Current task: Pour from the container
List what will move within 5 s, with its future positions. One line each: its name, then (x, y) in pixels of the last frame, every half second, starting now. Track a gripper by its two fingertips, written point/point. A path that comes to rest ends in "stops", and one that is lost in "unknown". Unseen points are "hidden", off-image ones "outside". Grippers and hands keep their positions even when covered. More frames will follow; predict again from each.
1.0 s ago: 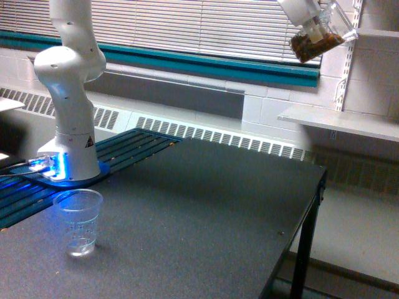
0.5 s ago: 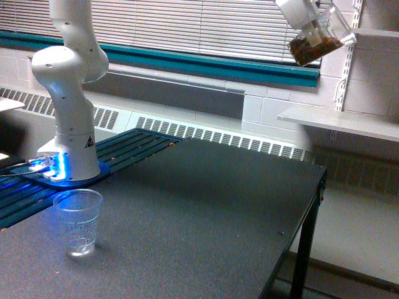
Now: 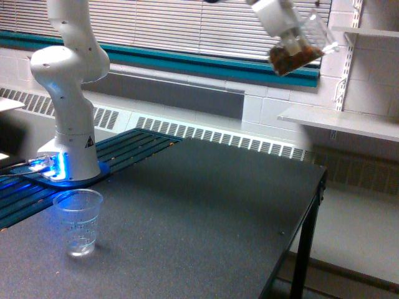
clear plastic container: (302, 44) (239, 48) (176, 60) (124, 80) (88, 101) (64, 114) (51, 122) (45, 131) (45, 139) (43, 145) (38, 145)
brown almonds: (292, 59) (229, 64) (165, 76) (111, 95) (76, 112) (53, 123) (40, 129) (34, 135) (37, 144) (35, 151) (30, 150)
gripper: (294, 56)/(295, 55) (236, 56)/(238, 56) (169, 72)/(172, 72) (118, 91)/(121, 92) (86, 110)/(89, 110) (59, 121)/(62, 121) (46, 125)/(50, 125) (40, 133)/(44, 133) (42, 143)/(45, 143) (39, 148)/(42, 148) (33, 147)/(36, 147)

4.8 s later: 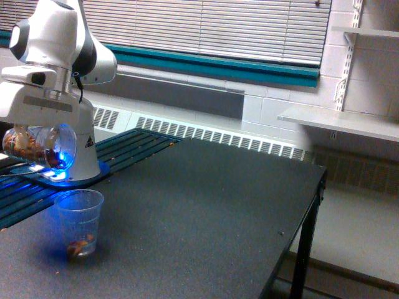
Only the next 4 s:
clear plastic container: (40, 145) (36, 144) (36, 144) (36, 145) (36, 144) (36, 142) (34, 139) (32, 131) (31, 125)
brown almonds: (32, 150) (28, 149) (34, 153) (43, 166) (64, 205) (82, 242) stops
gripper: (36, 147)/(39, 147) (31, 146)/(34, 146) (32, 145)/(35, 145) (31, 145)/(33, 146) (32, 145)/(34, 145) (31, 144)/(34, 144) (30, 141)/(32, 141) (29, 133)/(31, 133) (29, 126)/(30, 126)

